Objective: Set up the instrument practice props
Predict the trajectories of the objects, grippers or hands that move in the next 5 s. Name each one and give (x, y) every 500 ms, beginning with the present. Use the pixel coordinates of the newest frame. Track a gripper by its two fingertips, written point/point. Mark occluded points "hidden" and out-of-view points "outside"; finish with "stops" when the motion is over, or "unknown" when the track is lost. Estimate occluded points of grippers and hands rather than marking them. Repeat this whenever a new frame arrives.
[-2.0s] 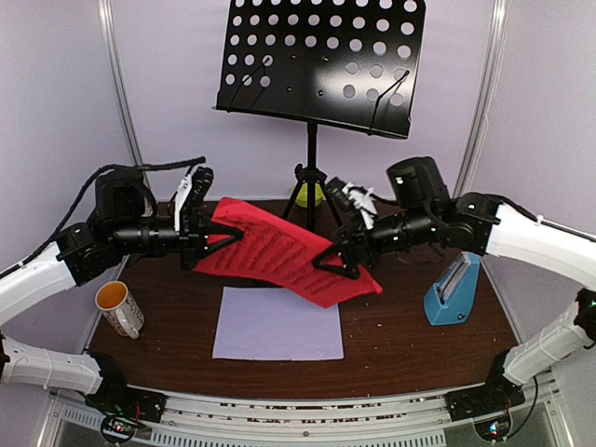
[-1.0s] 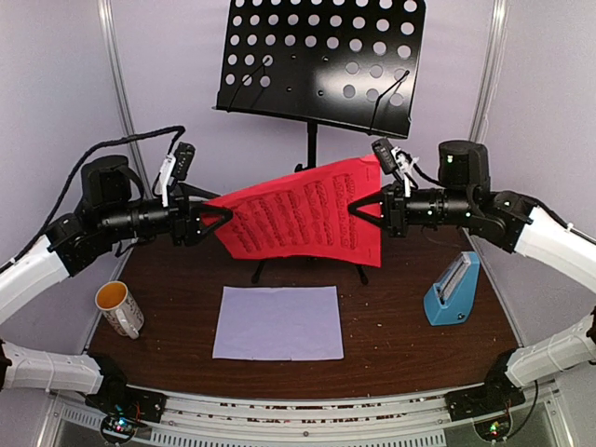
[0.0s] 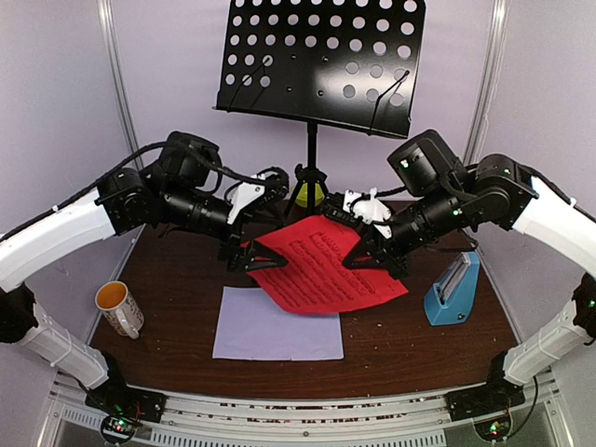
red sheet music: (323, 265) (312, 264) (318, 192) (329, 166) (342, 172) (371, 189) (381, 185) (383, 182) (371, 165) (359, 129) (338, 78)
lavender sheet music: (278, 323) (278, 323) (278, 323) (278, 323) (278, 323) (278, 323) (278, 323) (278, 323) (280, 333) stops
black music stand: (317, 119) (317, 119) (317, 119) (317, 119) (317, 119) (317, 119) (317, 119) (318, 120) (310, 125) stops
robot's left gripper: (286, 222)/(286, 262) (281, 244)/(281, 244) (270, 181)/(270, 181) (272, 155)/(272, 155) (254, 170)/(263, 180) (266, 229)/(279, 242) (277, 235)/(283, 241) (280, 240)/(282, 242) (272, 252)/(274, 255) (238, 222)/(252, 234) (160, 166)/(183, 173)
robot's right gripper: (345, 263)/(345, 263) (344, 261)/(353, 232) (376, 215)/(398, 186) (366, 164)/(372, 158) (383, 164)/(383, 164) (405, 183)/(405, 183) (415, 177)/(415, 177) (416, 175)/(416, 175) (406, 168)/(406, 168) (402, 120)/(402, 120) (382, 51)/(382, 51)

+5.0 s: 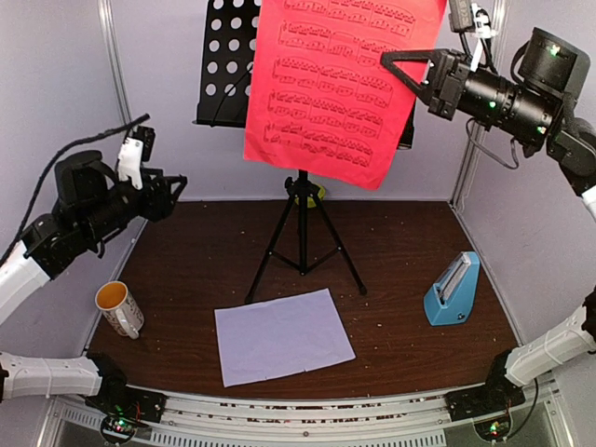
red sheet music: (337, 79) (346, 56) (341, 60) (335, 63) (332, 63) (320, 63) (309, 59) (319, 51) (326, 52) (321, 52) (310, 53)
robot's left gripper: (164, 173)/(187, 180) (164, 61)/(185, 66) (223, 77)/(242, 86) (227, 76)/(243, 84) (235, 84)/(235, 84) (233, 78)/(233, 78) (234, 72)/(237, 74) (224, 77)/(237, 84) (239, 85)/(241, 86) (238, 84)/(238, 84) (248, 77)/(249, 77)
robot's right gripper: (384, 56)/(384, 56) (392, 14)/(392, 14) (372, 28)/(372, 28) (374, 28)/(374, 28) (371, 28)/(371, 28) (362, 30)/(362, 30) (334, 32)/(334, 32) (357, 17)/(357, 17) (364, 17)/(364, 17) (357, 16)/(357, 16) (335, 23)/(335, 23)

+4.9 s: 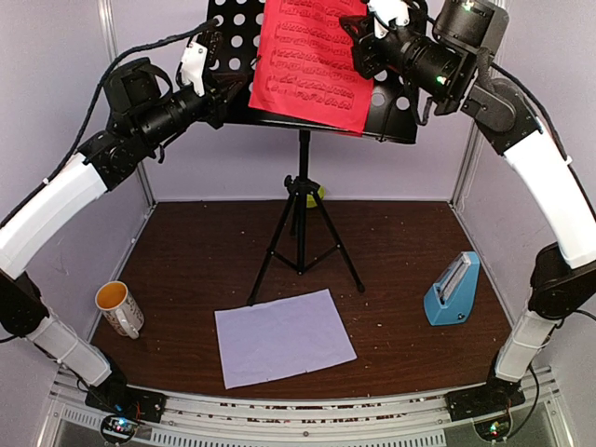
red sheet music: (315, 53) (296, 52) (281, 51) (271, 52) (262, 53) (261, 53) (254, 52) (248, 51) stops
robot's left gripper: (246, 77)/(246, 78) (252, 77)/(252, 77) (252, 78)/(253, 78) (253, 79)/(253, 79) (253, 79)/(253, 79) (253, 79)/(253, 79) (248, 76)/(260, 86) (225, 61)/(248, 78) (205, 79)/(227, 94) (181, 62)/(203, 67) (201, 48)/(221, 53)
robot's right gripper: (342, 21)/(342, 21) (311, 29)/(311, 29) (298, 24)/(298, 24) (284, 29)/(284, 29) (269, 36)/(286, 24) (258, 52)/(296, 27) (265, 44)/(315, 16) (275, 34)/(328, 9) (312, 10)/outside (310, 53)/(353, 36) (317, 56)/(359, 39)

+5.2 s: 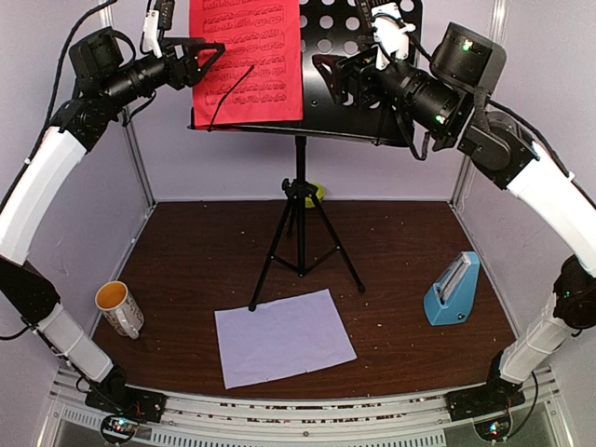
robot's left gripper: (205, 43)/(224, 49) (183, 41)/(208, 43) (201, 39)/(223, 41) (204, 35)/(228, 41) (185, 40)/(215, 47) (149, 86)/(180, 94) (165, 186)/(189, 202) (244, 277)/(257, 303) (276, 323)/(284, 342) (288, 335)/(295, 352) (297, 334)/(303, 350)
robot's right gripper: (316, 58)/(357, 41) (315, 60)/(357, 42) (316, 62)/(357, 44) (316, 62)/(357, 44) (315, 61)/(357, 44) (330, 64)/(367, 47) (376, 173)/(400, 157) (363, 295)/(385, 286) (351, 351)/(370, 353) (332, 352)/(350, 358) (322, 333)/(342, 343)

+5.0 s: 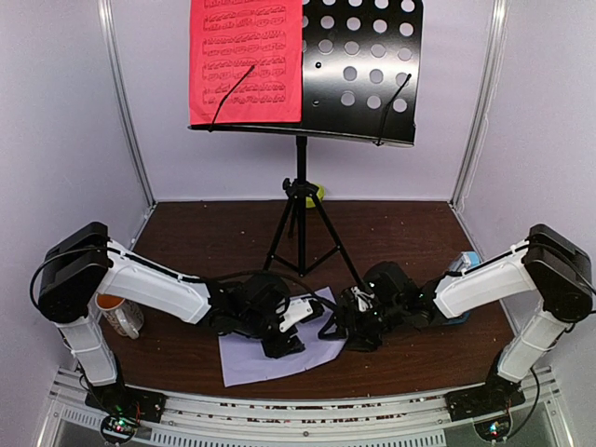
red sheet music: (246, 51) (246, 51) (246, 51) (257, 51) stops
lavender sheet music: (281, 337) (282, 336) (284, 332) (300, 334) (306, 338) (319, 326) (322, 299) (326, 280) (322, 271) (308, 272) (304, 250)
robot's left gripper: (296, 334)/(303, 350) (298, 334)/(304, 350) (292, 313)/(303, 337) (271, 293)/(287, 312) (259, 275)/(275, 289) (249, 275)/(268, 294) (284, 291)/(301, 323) (310, 267)/(327, 300) (318, 257)/(331, 278) (325, 264)/(325, 264) (306, 241)/(306, 241)
robot's right gripper: (320, 335)/(340, 345) (321, 315)/(332, 323) (331, 314)/(331, 314) (346, 315)/(346, 315) (355, 319)/(355, 319) (370, 314)/(370, 314) (365, 266)/(365, 266) (360, 250)/(360, 250) (363, 250)/(363, 250) (359, 240)/(360, 248) (367, 206)/(374, 244)

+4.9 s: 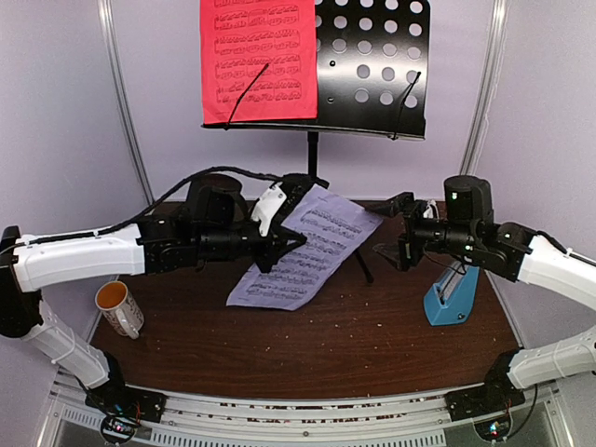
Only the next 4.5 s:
lavender sheet music: (304, 250) (303, 253) (292, 187) (291, 120) (309, 81) (323, 47) (327, 38) (333, 42) (333, 36) (339, 31)
robot's left gripper: (305, 241)/(305, 241) (303, 244)/(303, 244) (285, 205)/(285, 205) (263, 63)/(263, 63) outside (304, 11)/(304, 11) (308, 3)/(308, 3) (314, 9)/(314, 9) (309, 2)/(309, 2) (319, 2)/(319, 2)
robot's right gripper: (367, 209)/(374, 247) (370, 204)/(385, 229) (380, 164)/(392, 168) (425, 82)/(437, 97) (422, 86)/(437, 102) (413, 87)/(424, 103) (404, 81)/(410, 91) (402, 82)/(403, 82) (401, 81)/(402, 82) (398, 79)/(399, 79)

